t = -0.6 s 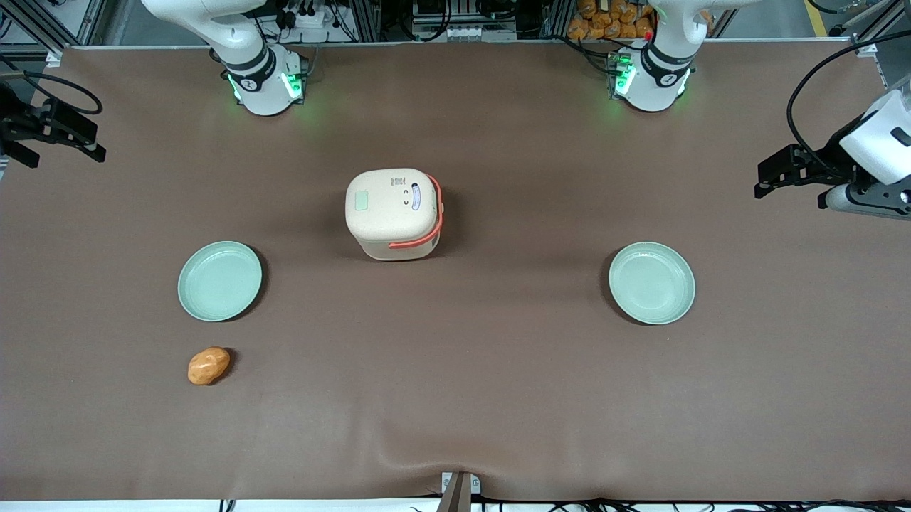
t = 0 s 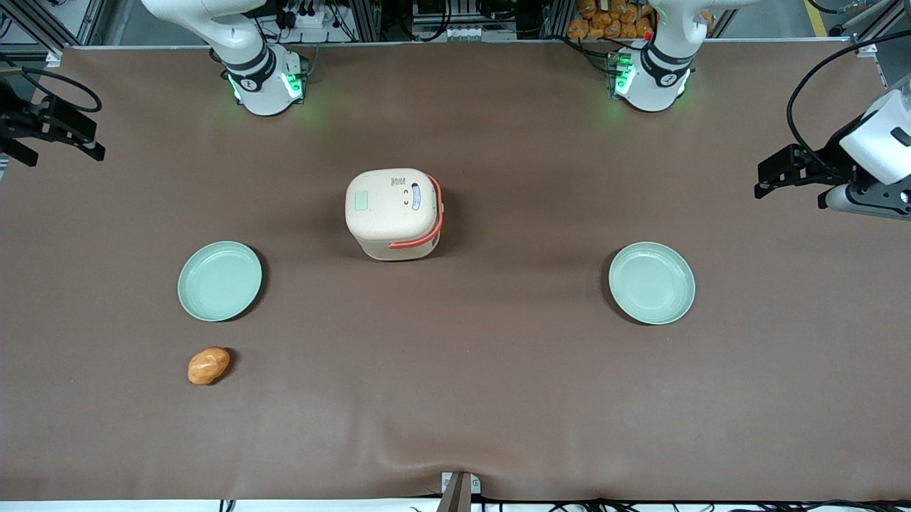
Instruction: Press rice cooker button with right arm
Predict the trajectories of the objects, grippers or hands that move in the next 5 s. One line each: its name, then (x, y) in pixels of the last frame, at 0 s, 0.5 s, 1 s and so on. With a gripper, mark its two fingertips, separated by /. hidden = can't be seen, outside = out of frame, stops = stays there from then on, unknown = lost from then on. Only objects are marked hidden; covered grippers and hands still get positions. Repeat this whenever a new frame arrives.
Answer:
gripper: (40, 161)/(101, 156) (91, 160)/(147, 154) (223, 164)/(231, 163) (277, 173)/(278, 173) (318, 181)/(319, 181) (343, 187)/(343, 187) (350, 193)/(350, 193) (351, 192)/(351, 192) (359, 194)/(359, 194) stops

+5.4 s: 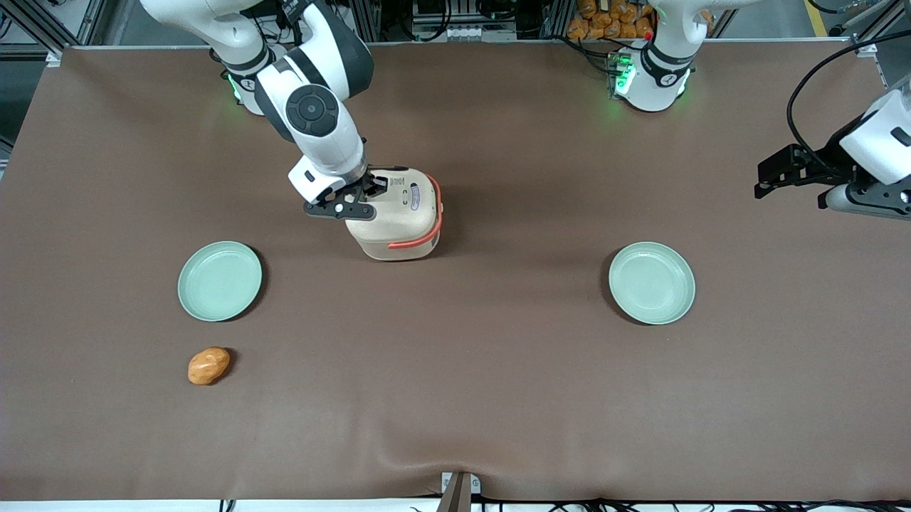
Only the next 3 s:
gripper: (362, 197)/(363, 197) (361, 199)/(362, 199) (357, 192)/(358, 192) (292, 167)/(313, 169) (150, 179)/(205, 176) (88, 173)/(148, 172) (52, 173)/(112, 171)

